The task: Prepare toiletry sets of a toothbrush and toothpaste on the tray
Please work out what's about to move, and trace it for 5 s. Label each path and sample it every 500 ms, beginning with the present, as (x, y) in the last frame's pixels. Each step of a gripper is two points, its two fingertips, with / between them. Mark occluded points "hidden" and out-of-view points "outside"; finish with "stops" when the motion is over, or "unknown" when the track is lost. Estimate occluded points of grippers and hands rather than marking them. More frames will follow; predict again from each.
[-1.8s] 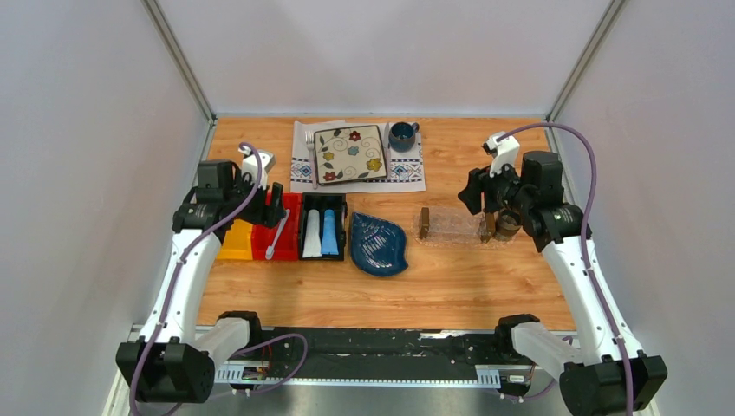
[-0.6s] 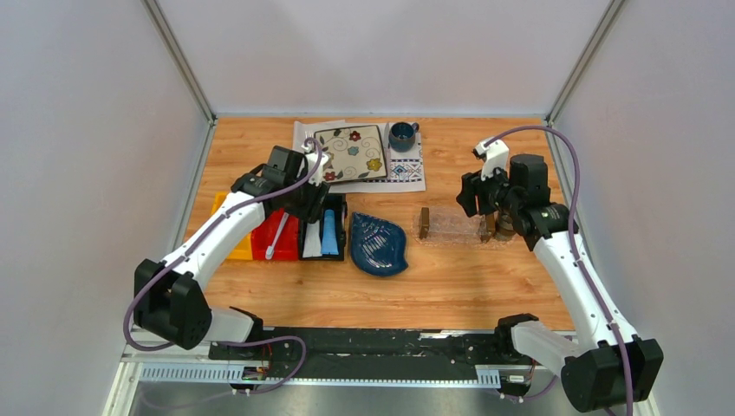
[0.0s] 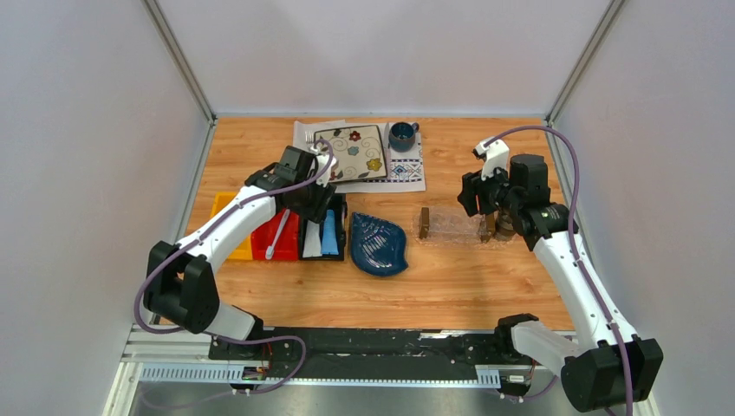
blue toothpaste tube: (330, 232) (330, 232) (330, 232) (330, 232) (330, 232) (330, 231) (330, 230) (327, 230) (324, 230) (324, 225) (325, 215)
robot's left gripper: (311, 210)/(325, 218) (317, 212)/(331, 219) (322, 215)/(336, 222) (324, 220)/(338, 227) (322, 224)/(337, 230) (324, 223)/(338, 228) (325, 222)/(336, 227) (325, 223)/(334, 226) (326, 220)/(331, 222) (326, 216)/(329, 218) (325, 206)/(328, 207)

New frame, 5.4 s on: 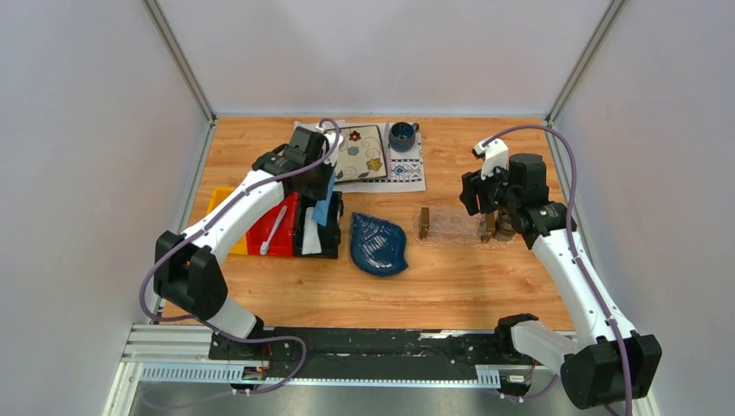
blue toothpaste tube: (324, 201) (323, 189) (324, 176) (329, 170) (330, 166) (331, 166) (337, 175) (342, 192) (340, 213) (341, 216) (343, 218)
robot's left gripper: (324, 193)/(326, 193) (321, 183)/(322, 183) (318, 171)/(318, 171) (329, 171)/(329, 171) (331, 169)/(331, 169) (329, 170)/(329, 170) (322, 172)/(331, 176) (312, 178)/(321, 191) (321, 197)/(327, 214) (332, 201)/(337, 218) (339, 207)/(342, 220)
robot's right gripper: (461, 197)/(479, 188) (440, 199)/(458, 186) (382, 196)/(396, 175) (345, 191)/(360, 169) (333, 200)/(346, 182) (339, 191)/(340, 189) (349, 195)/(350, 194) (364, 215)/(364, 214) (364, 228)/(364, 227) (366, 232)/(366, 231) (367, 234)/(367, 233)

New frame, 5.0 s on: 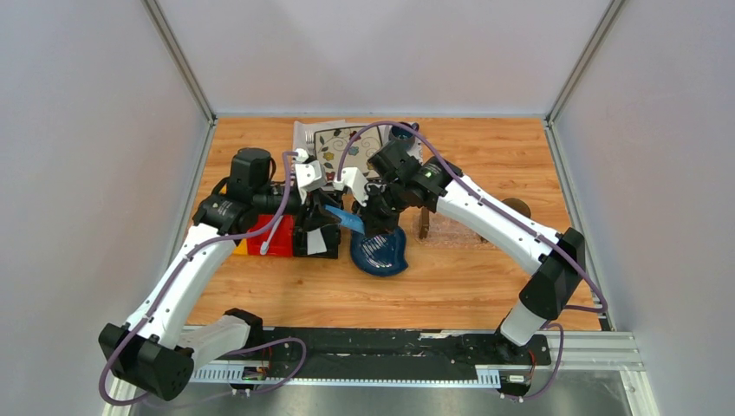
blue toothpaste tube: (343, 218) (344, 219) (342, 213) (344, 178) (348, 163) (349, 165) (348, 166) (350, 172) (355, 185) (354, 199) (353, 213)
robot's left gripper: (339, 207)/(342, 220) (340, 213)/(342, 224) (335, 204)/(339, 214) (321, 166)/(327, 173) (325, 150)/(328, 156) (327, 155)/(330, 161) (327, 156)/(330, 162) (327, 160)/(332, 170) (326, 161)/(335, 184) (337, 192)/(342, 220) (343, 210)/(345, 238)
robot's right gripper: (367, 234)/(368, 233) (368, 233)/(369, 228) (367, 226)/(371, 215) (383, 169)/(396, 154) (372, 173)/(380, 157) (369, 172)/(372, 159) (369, 170)/(370, 167) (372, 174)/(372, 174) (381, 189)/(381, 189) (377, 215)/(377, 214) (378, 219)/(378, 219)

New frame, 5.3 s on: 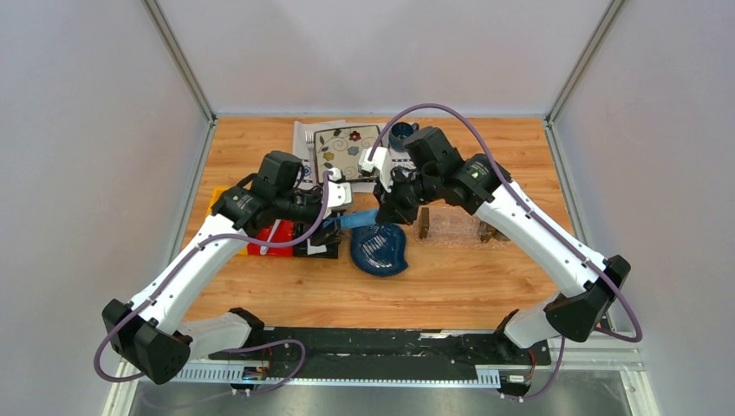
blue toothpaste tube: (353, 221) (358, 211) (363, 202) (369, 190) (375, 185) (376, 185) (375, 185) (374, 184) (382, 182) (413, 180) (448, 181)
robot's left gripper: (346, 213)/(348, 238) (351, 223)/(351, 224) (351, 223)/(352, 229) (360, 200)/(362, 205) (373, 198)/(374, 204) (374, 198)/(376, 204) (374, 200)/(376, 206) (374, 199)/(375, 205) (370, 190)/(377, 212) (360, 187)/(370, 209) (351, 178)/(364, 199)
robot's right gripper: (378, 220)/(378, 219) (378, 219)/(378, 218) (380, 218)/(386, 201) (393, 188)/(409, 164) (388, 187)/(399, 161) (383, 186)/(388, 167) (380, 182)/(382, 173) (379, 177)/(379, 177) (385, 175)/(386, 175) (420, 169)/(420, 168) (451, 174)/(452, 173)

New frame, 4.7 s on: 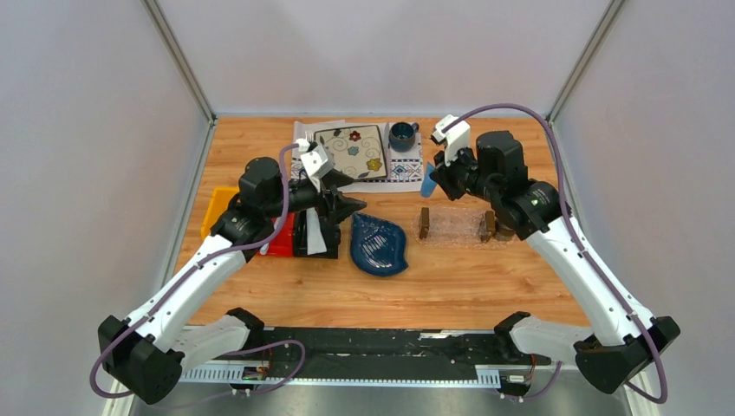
blue toothpaste tube: (431, 179) (459, 182) (463, 196) (454, 203) (447, 204) stops
robot's right gripper: (433, 174)/(434, 173) (462, 177)/(463, 177) (471, 191)/(472, 191) (456, 197)/(456, 197) (450, 197)/(451, 197) stops

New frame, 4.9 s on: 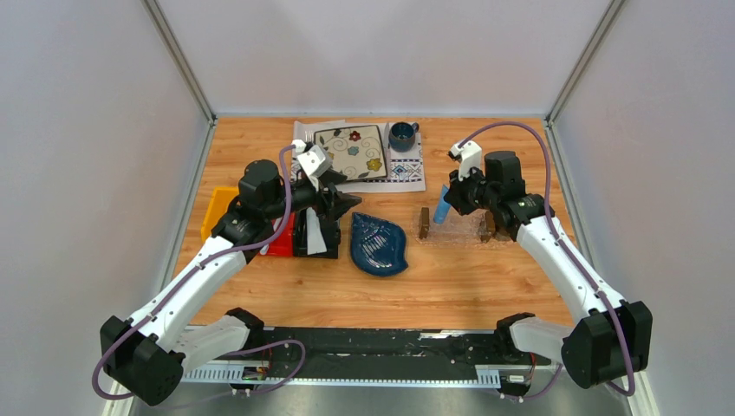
robot's left gripper: (347, 178)/(361, 198) (347, 177)/(361, 197) (347, 179)/(361, 199) (347, 179)/(361, 199) (347, 179)/(361, 199) (348, 178)/(361, 199) (347, 178)/(361, 199) (347, 178)/(361, 198) (347, 178)/(361, 198) (347, 179)/(360, 199) (325, 188)/(340, 207)
robot's right gripper: (446, 197)/(447, 197) (446, 198)/(446, 198) (445, 201)/(446, 200) (444, 202)/(444, 201) (442, 203)/(442, 202) (442, 206)/(442, 205) (441, 206)/(442, 206) (441, 206)/(441, 205) (440, 207)/(444, 205) (437, 209)/(449, 202) (440, 193)/(459, 181)

